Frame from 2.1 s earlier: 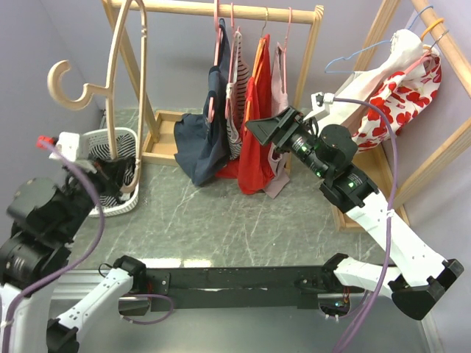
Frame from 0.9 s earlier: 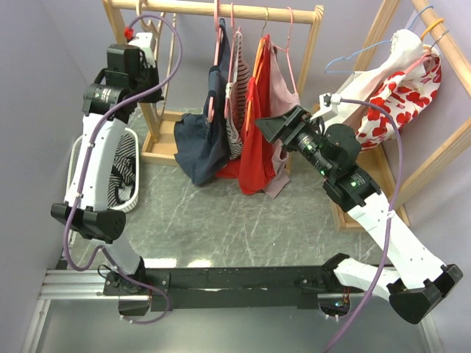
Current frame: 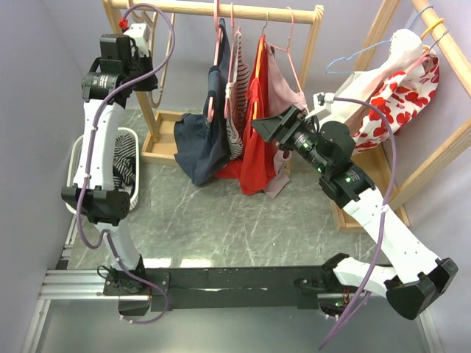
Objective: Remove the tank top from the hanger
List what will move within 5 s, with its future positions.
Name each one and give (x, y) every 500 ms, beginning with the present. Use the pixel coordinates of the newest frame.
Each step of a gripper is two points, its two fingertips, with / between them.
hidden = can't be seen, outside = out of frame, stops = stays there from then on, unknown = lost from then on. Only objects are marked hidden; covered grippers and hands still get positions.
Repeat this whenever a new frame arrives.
pink plastic hanger: (215, 65) (215, 65) (215, 65) (215, 65) (215, 65) (215, 65) (215, 65) (214, 64) (206, 63) (187, 68) (171, 95)
navy tank top: (205, 129) (205, 129) (205, 129) (205, 129) (205, 129) (205, 129) (205, 129) (205, 128) (204, 125) (199, 120) (190, 126)
robot's left gripper: (156, 81)/(156, 81) (149, 83)/(158, 83) (139, 75)/(156, 75) (114, 80)/(146, 78) (115, 79)/(148, 85) (197, 85)/(220, 87) (202, 69)/(227, 69) (210, 79)/(221, 80) (206, 81)/(207, 81) (184, 87)/(186, 88) (164, 111)/(165, 111)
robot's right gripper: (253, 121)/(267, 127) (252, 122)/(266, 128) (252, 122)/(266, 128) (251, 123)/(266, 129) (263, 122)/(277, 126) (272, 121)/(288, 125) (268, 118)/(287, 122) (266, 118)/(284, 122) stops

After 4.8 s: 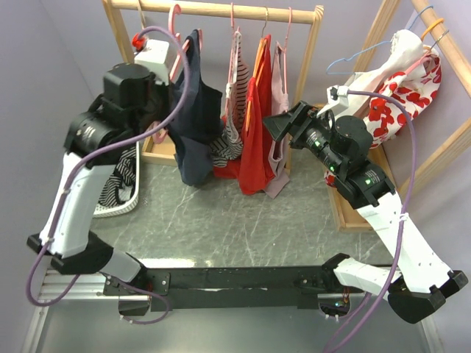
pink plastic hanger: (174, 79) (167, 116) (163, 145) (167, 166) (170, 178) (168, 179) (167, 180) (163, 180) (158, 180) (165, 182) (164, 183)
navy tank top: (194, 116) (185, 139) (179, 157) (180, 171) (181, 179) (180, 180) (180, 181) (177, 181) (173, 180) (180, 180) (180, 182)
robot's left gripper: (170, 98)/(171, 98) (157, 136)/(159, 136) (151, 166)/(152, 167) (148, 187)/(149, 187) (149, 204)/(150, 204) (153, 206)/(154, 207) (150, 207)/(151, 208) (145, 206)/(146, 207) (131, 210)/(132, 211) (148, 215)/(149, 216) (137, 213)/(137, 214)
robot's right gripper: (264, 118)/(283, 123) (264, 117)/(283, 121) (235, 128)/(254, 124) (212, 163)/(230, 151) (196, 165)/(217, 157) (193, 157)/(205, 154) (202, 152)/(204, 152) (223, 139)/(223, 139) (225, 139)/(225, 139) (232, 133)/(232, 133) (233, 135)/(233, 135)

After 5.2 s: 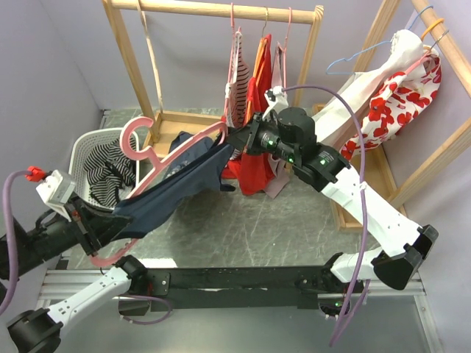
pink plastic hanger: (160, 183) (160, 183) (173, 176) (183, 171) (186, 170) (187, 173) (185, 183) (183, 185) (187, 175) (195, 173) (217, 176)
navy tank top: (177, 185) (175, 193) (181, 191) (185, 190) (187, 190) (187, 192) (184, 198) (184, 201) (186, 201) (189, 207) (191, 218)
robot's left gripper: (131, 217)/(132, 218) (131, 216)/(132, 217) (145, 206)/(146, 207) (158, 197)/(159, 198) (161, 195)/(162, 196) (166, 202)/(167, 202) (163, 211)/(164, 212) (161, 210)/(161, 211) (163, 213)/(164, 214) (160, 213)/(165, 217) (167, 207)/(175, 212)
robot's right gripper: (230, 138)/(230, 138) (223, 165)/(223, 165) (224, 180)/(224, 180) (235, 178)/(235, 178) (235, 188)/(235, 188) (233, 176)/(248, 167) (216, 149)/(233, 144) (200, 157)/(215, 159) (193, 153)/(196, 154) (192, 151)/(192, 151) (209, 162)/(210, 162)

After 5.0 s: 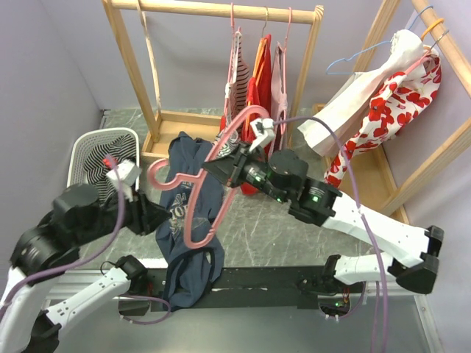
pink plastic hanger: (214, 176) (263, 160) (280, 154) (279, 154) (278, 154) (276, 153) (273, 152) (268, 151) stops
navy tank top: (191, 218) (191, 218) (191, 218) (191, 218) (190, 217) (186, 201) (159, 180) (124, 176) (110, 166) (107, 155) (96, 149)
robot's left gripper: (165, 208)/(173, 213) (173, 211)/(190, 215) (178, 227)/(192, 227) (179, 235)/(197, 234) (191, 230)/(191, 230) (178, 176)/(178, 176) (128, 141)/(128, 141) (79, 112)/(79, 112) (38, 66)/(38, 66) (32, 58)/(32, 58) (3, 54)/(3, 54)
robot's right gripper: (205, 163)/(206, 163) (267, 141)/(269, 142) (270, 142)/(272, 142) (268, 143)/(270, 143) (269, 142)/(271, 142) (266, 142)/(269, 142) (262, 142)/(265, 142) (255, 143)/(258, 143) (255, 138)/(257, 138) (259, 138)/(262, 138) (262, 136)/(264, 137)

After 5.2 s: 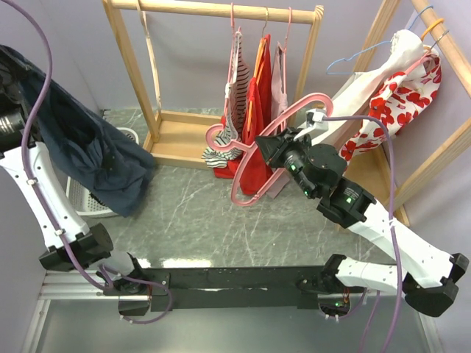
navy tank top: (90, 146) (103, 163) (115, 175) (120, 177) (121, 179) (119, 178) (117, 179) (116, 179) (116, 179) (114, 170) (112, 172)
robot's left gripper: (4, 49)/(4, 49) (66, 120)/(66, 120) (112, 144)/(113, 143) (115, 164)/(115, 164) (129, 170)/(134, 166) (100, 151)/(122, 137) (123, 178)/(143, 168) (129, 179)/(139, 173) (134, 174)/(134, 174) (115, 148)/(115, 148) (99, 158)/(99, 158)

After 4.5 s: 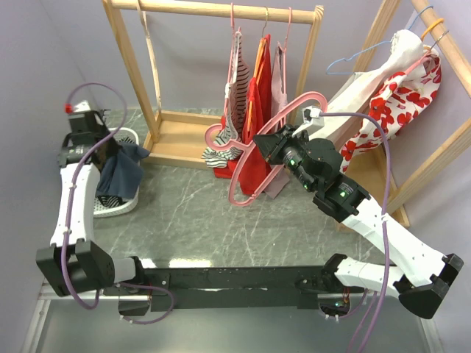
pink plastic hanger: (266, 147) (266, 147) (265, 148) (270, 149) (266, 149) (256, 152) (249, 154) (249, 153) (245, 156) (230, 156) (214, 155)
robot's left gripper: (115, 148)/(115, 148) (99, 158)/(99, 158) (112, 177)/(130, 166) (110, 156)/(131, 145) (158, 155)/(175, 161) (191, 177)/(197, 192) (220, 167)/(231, 181) (221, 166)/(226, 172) (223, 173)/(223, 173) (206, 167)/(206, 167) (195, 162)/(195, 162)
robot's right gripper: (256, 136)/(258, 136) (255, 136)/(258, 136) (254, 137)/(256, 137) (263, 140)/(266, 140) (261, 138)/(263, 138) (249, 139)/(250, 139) (245, 138)/(246, 139) (244, 136)/(246, 137) (244, 137)/(245, 138) (234, 135)/(235, 136) (233, 156)/(238, 157)

